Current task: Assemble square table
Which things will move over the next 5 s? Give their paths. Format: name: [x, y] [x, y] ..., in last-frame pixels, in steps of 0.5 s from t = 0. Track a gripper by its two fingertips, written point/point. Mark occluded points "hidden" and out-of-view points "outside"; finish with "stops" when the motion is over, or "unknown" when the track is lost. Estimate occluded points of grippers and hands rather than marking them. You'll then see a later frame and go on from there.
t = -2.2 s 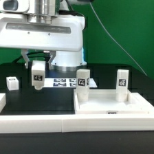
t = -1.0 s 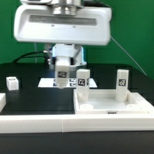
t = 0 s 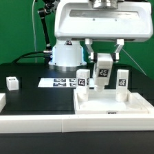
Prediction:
white table leg: [103, 71] [105, 74] [115, 75] [124, 76] [127, 78] [134, 82] [135, 85] [136, 88] [136, 90] [136, 91] [136, 91]
gripper: [97, 61]/[111, 61] [100, 63]/[114, 63] [114, 65]/[128, 65] [121, 65]/[134, 65] [124, 67]/[137, 67] [129, 70]/[141, 69] [131, 75]/[144, 75] [134, 77]/[146, 77] [134, 82]/[146, 82] [129, 83]/[150, 83] [125, 83]/[150, 83]

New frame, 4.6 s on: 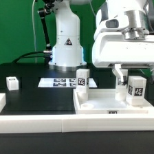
gripper: [127, 83]/[151, 83] [123, 80]/[150, 80] [121, 81]/[147, 81] [124, 85]/[150, 84] [126, 85]/[152, 83] [132, 85]/[144, 84] [130, 85]/[143, 85] [129, 84]/[141, 86] [130, 84]/[140, 87] [128, 83]/outside [126, 85]/outside

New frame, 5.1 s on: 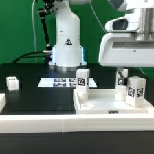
white table leg: [135, 92] [134, 92] [133, 92] [132, 93] [132, 93] [132, 93] [133, 93] [135, 93] stops
gripper: [127, 85]/outside [128, 86]/[153, 85] [124, 87]/[146, 85] [129, 86]/[140, 86] [126, 86]/[139, 87] [126, 86]/[137, 88] [128, 86]/[138, 88] [127, 82]/[149, 87] [128, 83]/outside [126, 85]/outside [125, 87]/[149, 85]

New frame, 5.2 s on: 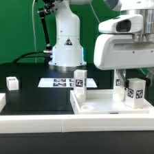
gripper: [127, 87]/[147, 85] [131, 87]/[143, 86] [126, 87]/[139, 88] [128, 87]/[139, 89] [131, 86]/[140, 89] [132, 86]/[140, 89] [126, 86]/[152, 89] [123, 87]/[153, 88] [122, 89]/[150, 87] [127, 88]/[145, 87] [129, 88]/[142, 88]

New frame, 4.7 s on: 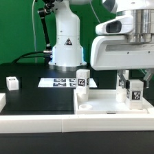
gripper: [130, 88]/[142, 88] [130, 88]/[143, 88] [131, 87]/[143, 89] [133, 87]/[141, 89] [131, 86]/[145, 90] [130, 86]/outside [129, 86]/outside [128, 87]/outside [125, 88]/[150, 87] [131, 88]/[143, 87] [130, 87]/[143, 88]

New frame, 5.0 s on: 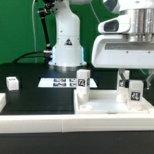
white table leg: [135, 95] [126, 95] stops
white square tabletop: [108, 103] [102, 102] stops
gripper: [130, 87]/[143, 88] [122, 87]/[134, 88] [114, 86]/[138, 89] [101, 71]/[129, 73] [99, 73]/[127, 75] [89, 73]/[117, 75] [68, 73]/[95, 73] [31, 73]/[58, 74] [17, 76]/[44, 76] [20, 76]/[43, 76] [21, 76]/[43, 76]

